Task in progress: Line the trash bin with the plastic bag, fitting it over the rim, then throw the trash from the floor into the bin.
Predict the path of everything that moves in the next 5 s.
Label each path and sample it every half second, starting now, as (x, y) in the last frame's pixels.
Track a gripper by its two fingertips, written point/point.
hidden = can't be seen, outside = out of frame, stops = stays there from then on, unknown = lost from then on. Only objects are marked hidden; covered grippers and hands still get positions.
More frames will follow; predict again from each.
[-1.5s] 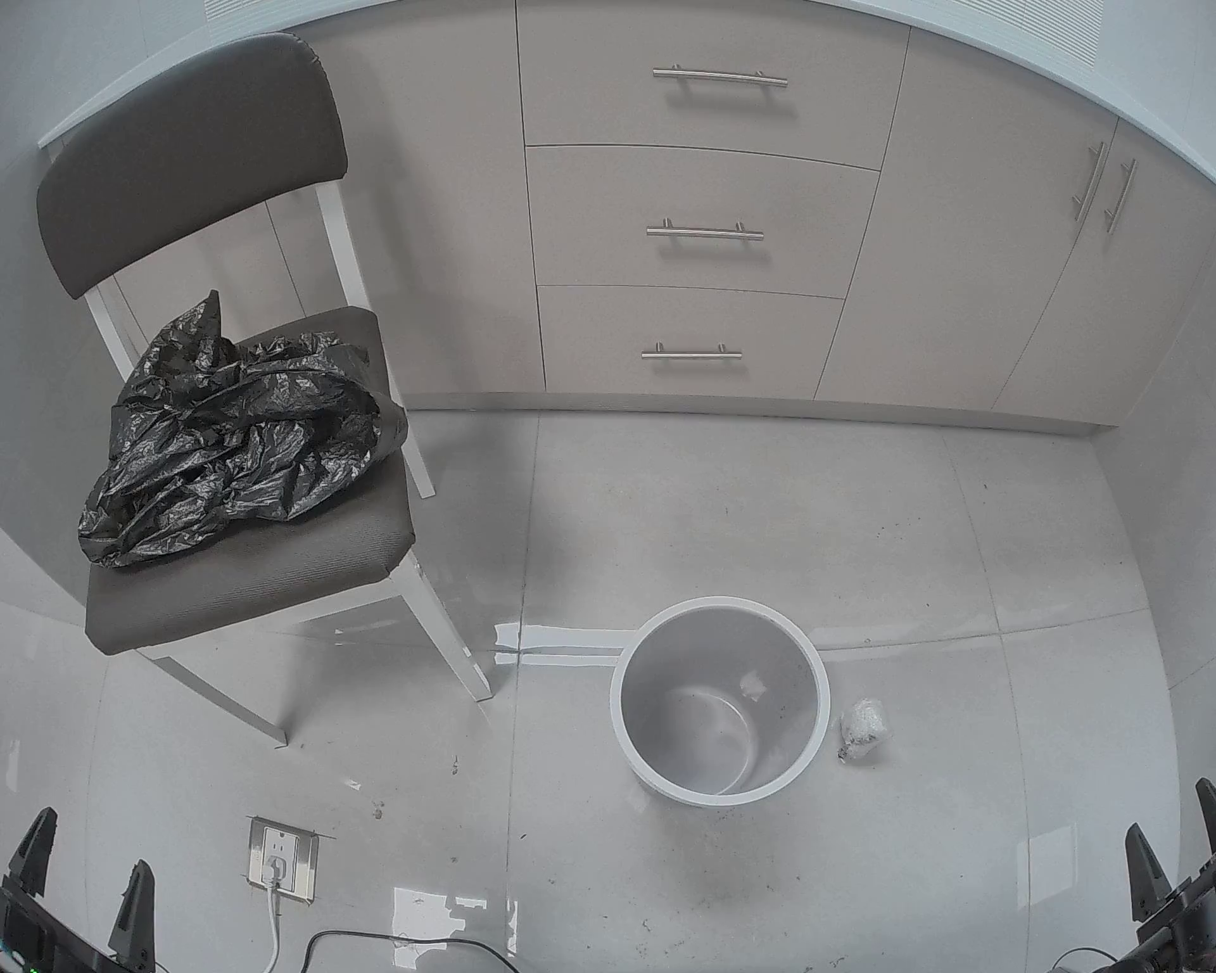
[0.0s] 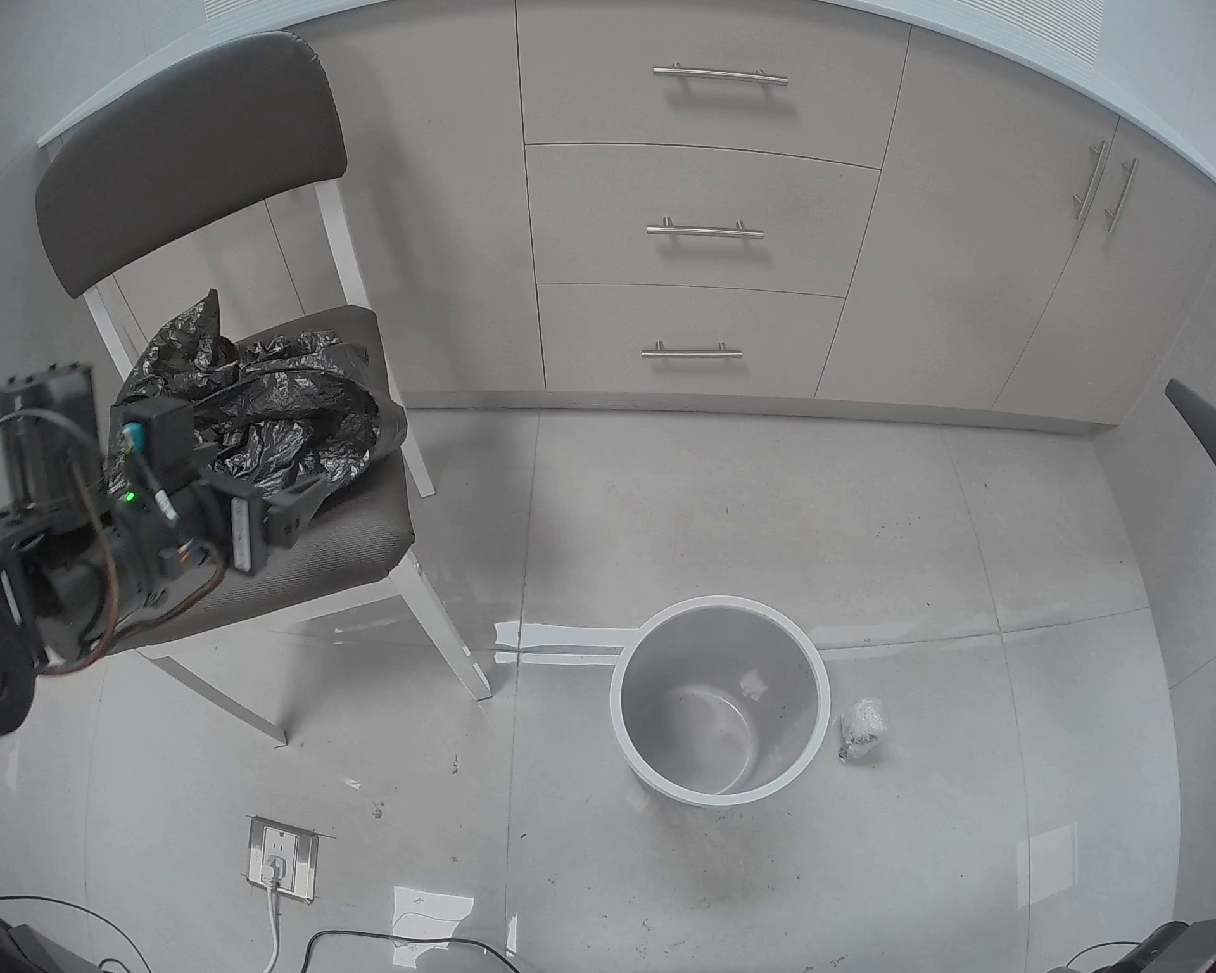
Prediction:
black plastic bag: (236, 433) (236, 433) (236, 433) (236, 433) (236, 433) (236, 433) (236, 433) (235, 427) (233, 416) (232, 405) (262, 386)
robot's left gripper: (215, 455)/(319, 485) (291, 437)/(393, 461) (283, 416)/(385, 438) (231, 350)/(313, 420) (251, 338)/(297, 436) (314, 321)/(353, 419) (333, 340)/(370, 435) (352, 377)/(356, 387) (332, 359)/(334, 362) (279, 264)/(283, 264) (212, 228)/(216, 225)
robot's right gripper: (1175, 385)/(1205, 430) (1150, 394)/(1184, 436) (1149, 396)/(1183, 438) (1145, 402)/(1181, 442) (1144, 409)/(1180, 448) (1148, 404)/(1184, 443) (1151, 401)/(1186, 441) (1152, 402)/(1187, 441) (1162, 395)/(1194, 435) (1160, 401)/(1194, 437) (1155, 411)/(1190, 443)

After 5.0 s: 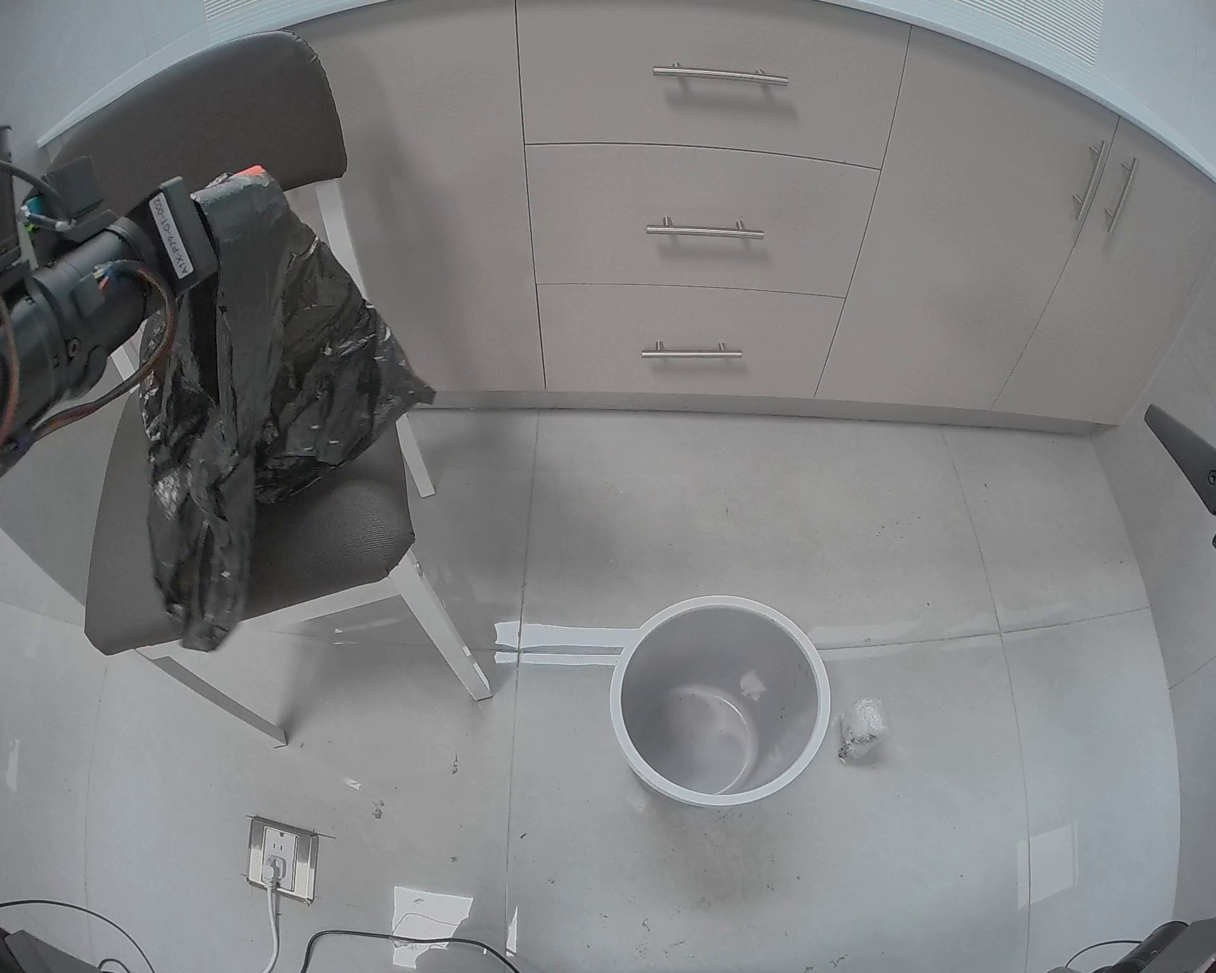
black plastic bag: (262, 386) (376, 404) (490, 422) (540, 448) (538, 431) (540, 424) (542, 417) (604, 458) (705, 531) (806, 603) (816, 683)
robot's left gripper: (212, 228)/(216, 225) (238, 165)/(242, 158) (350, 217)/(355, 210) (443, 227)/(449, 221) (509, 178)/(516, 172) (507, 164)/(514, 158) (512, 169)/(520, 162) (497, 213)/(504, 206) (690, 426)/(697, 422) (802, 567)/(808, 565) (776, 636)/(782, 634)
robot's right gripper: (1155, 411)/(1190, 443) (1104, 473)/(1138, 488) (1000, 626)/(1041, 603) (903, 639)/(961, 603) (650, 703)/(759, 659) (603, 647)/(715, 622) (581, 638)/(688, 614) (693, 579)/(697, 579) (855, 504)/(859, 504) (926, 551)/(929, 550) (927, 609)/(930, 609)

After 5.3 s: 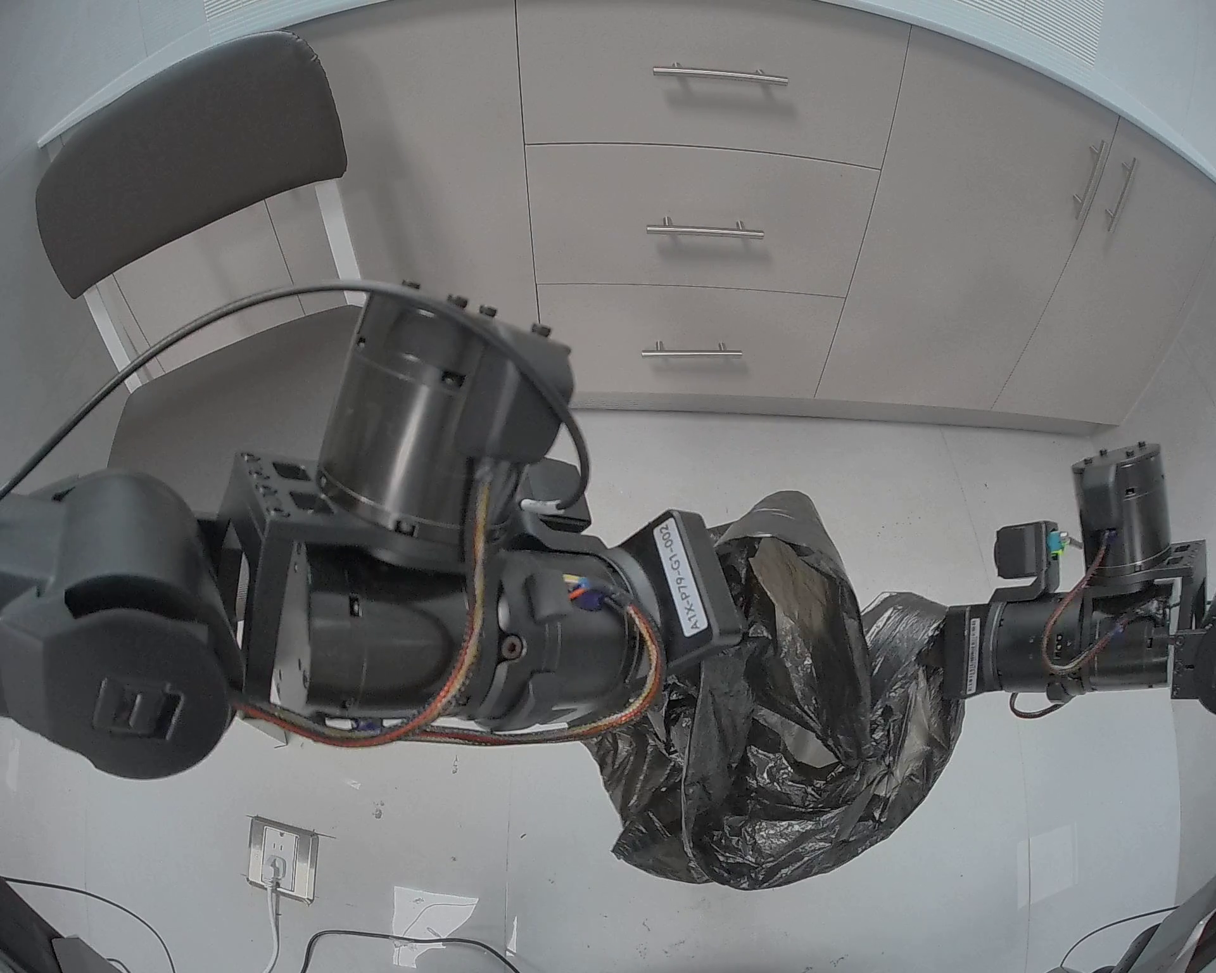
black plastic bag: (771, 707) (799, 672) (817, 645) (797, 647) (778, 649) (757, 659) (739, 675) (721, 669) (706, 662) (705, 672) (709, 685)
robot's left gripper: (733, 629)/(739, 626) (740, 605)/(746, 602) (771, 601)/(776, 599) (749, 635)/(754, 633) (721, 631)/(725, 629) (688, 632)/(692, 631) (667, 640)/(671, 638) (623, 614)/(627, 613) (612, 590)/(616, 588) (610, 618)/(614, 616) (618, 647)/(622, 645)
robot's right gripper: (891, 643)/(894, 642) (891, 623)/(894, 623) (922, 549)/(925, 549) (899, 602)/(902, 601) (875, 594)/(878, 593) (837, 646)/(840, 644) (816, 677)/(820, 676) (789, 649)/(792, 648) (760, 639)/(764, 638) (749, 688)/(752, 687) (765, 739)/(768, 737)

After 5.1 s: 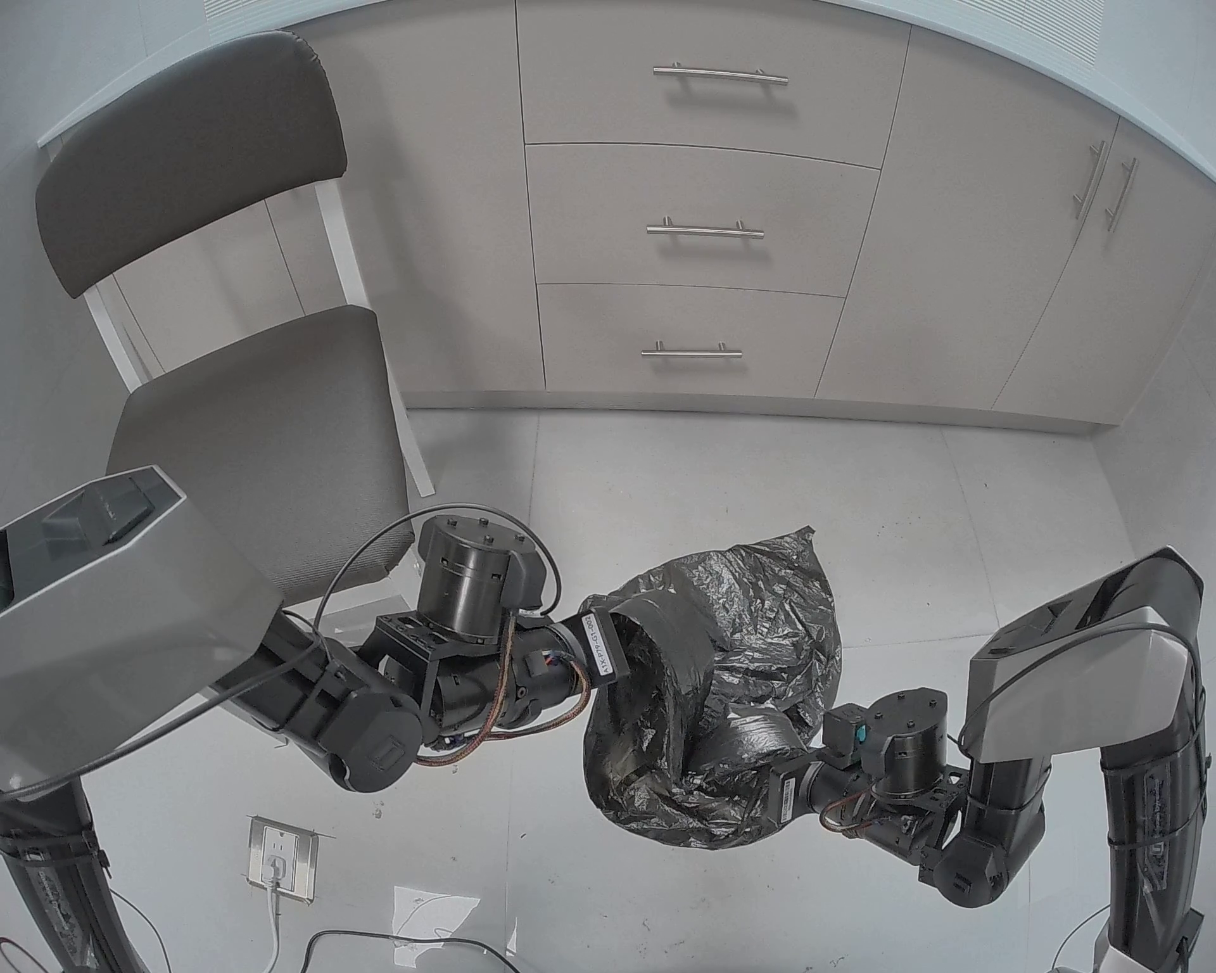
robot's left gripper: (618, 649)/(622, 648) (623, 656)/(627, 654) (627, 675)/(630, 673) (628, 683)/(631, 682) (623, 699)/(627, 697) (616, 708)/(619, 707) stops
robot's right gripper: (768, 743)/(772, 741) (788, 758)/(792, 757) (817, 749)/(820, 748) (840, 733)/(844, 733) (854, 718)/(858, 717) (856, 719)/(859, 719) (812, 735)/(893, 721) (823, 663)/(908, 647) (798, 516)/(892, 503) (736, 451)/(827, 434) (707, 459)/(793, 449)

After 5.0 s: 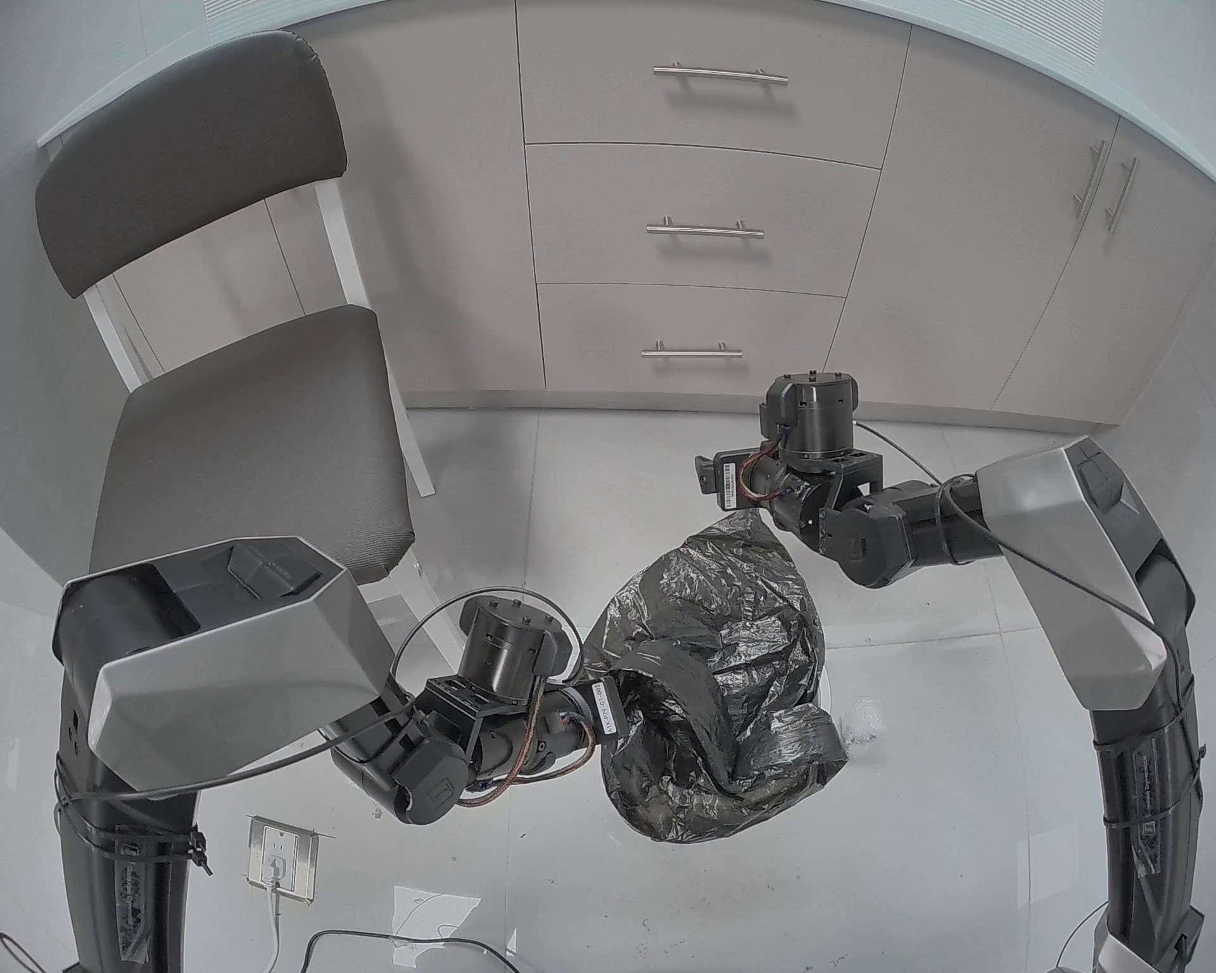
robot's right gripper: (707, 459)/(793, 449) (702, 500)/(784, 488) (707, 515)/(787, 504) (702, 529)/(781, 517) (703, 530)/(781, 520) (715, 530)/(790, 510) (731, 532)/(802, 503) (732, 557)/(800, 525) (731, 560)/(798, 529) (733, 563)/(780, 543) (750, 551)/(753, 549)

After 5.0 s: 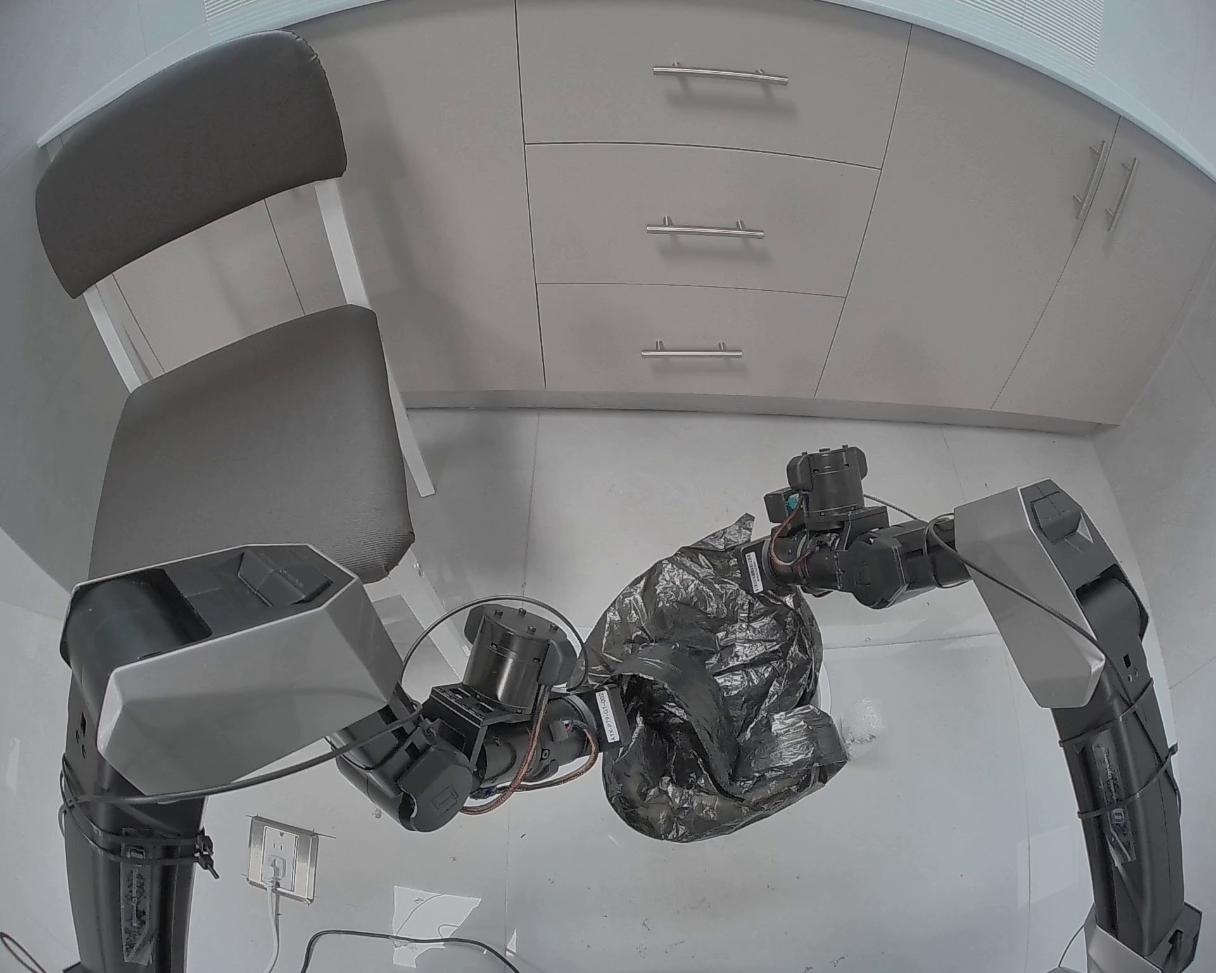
robot's right gripper: (750, 551)/(753, 549) (753, 564)/(756, 562) (729, 586)/(732, 585) (727, 572)/(731, 572) (724, 571)/(727, 570) (723, 631)/(726, 629) (714, 627)/(717, 626) (709, 645)/(712, 643) (711, 644)/(714, 642) (742, 576)/(746, 575) (749, 482)/(752, 482)

